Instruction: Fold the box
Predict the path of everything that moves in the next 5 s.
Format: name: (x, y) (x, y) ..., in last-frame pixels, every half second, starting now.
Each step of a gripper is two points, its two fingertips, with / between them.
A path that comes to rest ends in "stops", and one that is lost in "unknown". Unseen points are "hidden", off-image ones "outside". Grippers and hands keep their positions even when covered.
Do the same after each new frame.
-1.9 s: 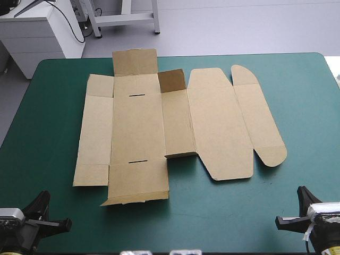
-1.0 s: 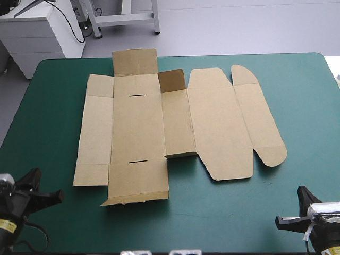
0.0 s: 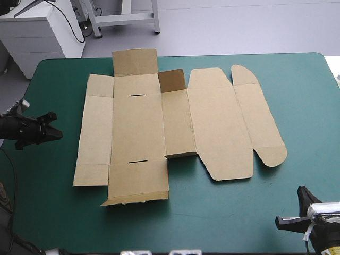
brown cardboard box: (171, 125) (171, 125) (171, 125) (171, 125) (173, 124) (174, 122) (166, 117) (153, 150) (156, 166) (169, 162) (174, 167)
left gripper: (62, 133)/(62, 137) (68, 138)/(64, 143) (91, 138)/(80, 147) (104, 137)/(90, 148) (107, 139)/(100, 144) (106, 138)/(104, 141) (99, 118)/(96, 119) (109, 102)/(108, 100) (122, 93)/(121, 90) (140, 89)/(140, 86) (146, 102)/(146, 98)

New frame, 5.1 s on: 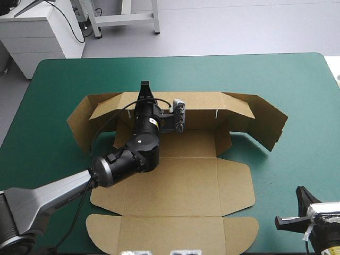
brown cardboard box: (174, 167) (174, 169) (174, 169) (174, 169) (173, 170) (172, 170) (171, 171) (167, 172) (165, 173) (164, 172) (163, 171)
left gripper: (147, 104)/(147, 100) (145, 111)/(145, 107) (145, 111)/(145, 107) (145, 111)/(145, 107) (145, 111)/(145, 107) (145, 111)/(145, 107) (146, 112)/(146, 107) (146, 112)/(146, 107) (146, 112)/(146, 107) (145, 109)/(145, 105) (144, 106)/(144, 102)
right gripper: (299, 187)/(303, 186) (292, 167)/(295, 165) (272, 121)/(273, 117) (256, 90)/(256, 87) (247, 99)/(247, 96) (248, 109)/(248, 106) (252, 117)/(252, 113) (247, 133)/(247, 130) (240, 142)/(241, 138) (235, 144)/(236, 141) (231, 146)/(232, 142)

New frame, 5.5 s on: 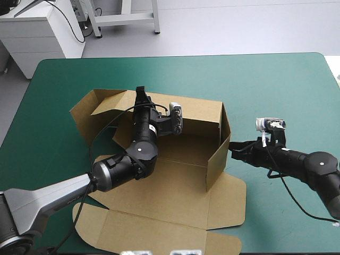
brown cardboard box: (161, 170) (160, 170) (161, 170) (160, 170) (161, 169) (163, 169) (165, 169) (169, 168) (178, 152) (179, 149) (187, 152)
left gripper: (143, 103)/(143, 99) (142, 104)/(142, 99) (142, 104)/(142, 99) (142, 103)/(142, 99) (142, 104)/(142, 99) (145, 106)/(146, 95) (149, 109)/(150, 90) (154, 114)/(156, 89) (158, 119)/(160, 98) (149, 115)/(149, 104) (123, 101)/(123, 96)
right gripper: (227, 147)/(228, 143) (216, 158)/(218, 153) (209, 159)/(211, 155) (198, 153)/(200, 150) (194, 151)/(197, 148) (201, 145)/(207, 142) (211, 138)/(218, 135) (219, 131)/(228, 129) (227, 111)/(235, 109) (226, 107)/(234, 105) (231, 112)/(239, 110)

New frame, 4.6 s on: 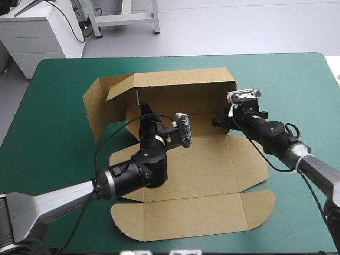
brown cardboard box: (180, 149) (189, 153) (195, 157) (197, 145) (197, 157) (194, 167) (193, 165) (193, 165) (193, 166) (193, 161) (191, 148)
left gripper: (147, 114)/(146, 105) (117, 99)/(116, 95) (55, 109)/(54, 105) (55, 122)/(53, 118) (55, 123)/(54, 119) (56, 123)/(54, 119) (56, 123)/(55, 119) (56, 123)/(55, 119) (56, 123)/(55, 119) (56, 122)/(54, 118) (54, 119)/(52, 115)
right gripper: (226, 107)/(234, 105) (232, 113)/(240, 111) (234, 111)/(241, 108) (239, 97)/(245, 96) (241, 109)/(248, 109) (235, 121)/(241, 120) (231, 120)/(238, 119) (226, 117)/(242, 117) (222, 115)/(247, 117) (223, 123)/(246, 124) (229, 108)/(242, 108)

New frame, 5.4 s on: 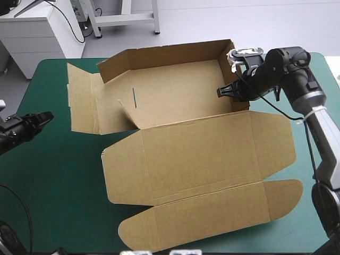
brown cardboard box: (189, 139) (183, 140) (194, 142) (202, 144) (204, 145) (204, 145) (205, 145) (199, 139) (192, 130) (186, 129) (198, 133)
left gripper: (53, 117)/(51, 113) (100, 120)/(99, 115) (122, 106)/(121, 102) (137, 99)/(136, 95) (140, 101)/(139, 97) (139, 101)/(138, 97) (128, 101)/(127, 96) (89, 93)/(87, 87) (63, 95)/(61, 90) (81, 113)/(79, 108) (115, 114)/(114, 110)
right gripper: (233, 98)/(239, 97) (230, 98)/(236, 96) (231, 100)/(237, 98) (232, 101)/(238, 99) (233, 100)/(239, 99) (234, 101)/(240, 99) (241, 101)/(247, 100) (241, 98)/(247, 96) (248, 89)/(254, 87) (247, 87)/(253, 86) (244, 90)/(250, 89)

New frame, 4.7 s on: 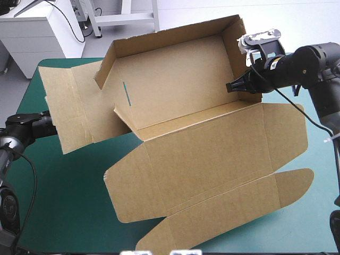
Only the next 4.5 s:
brown cardboard box: (184, 130) (205, 134) (210, 134) (213, 134) (213, 135) (214, 135) (214, 134) (211, 134) (205, 134) (206, 132)
left gripper: (92, 120)/(91, 115) (126, 112)/(125, 107) (133, 105)/(132, 100) (140, 100)/(139, 95) (143, 98)/(142, 93) (148, 99)/(147, 94) (153, 103)/(152, 98) (155, 104)/(154, 99) stops
right gripper: (244, 88)/(250, 87) (244, 91)/(250, 90) (244, 91)/(250, 90) (244, 92)/(250, 90) (244, 92)/(250, 90) (244, 92)/(250, 90) (245, 91)/(251, 90) (238, 90)/(244, 88) (228, 88)/(234, 86) (224, 85)/(235, 81)

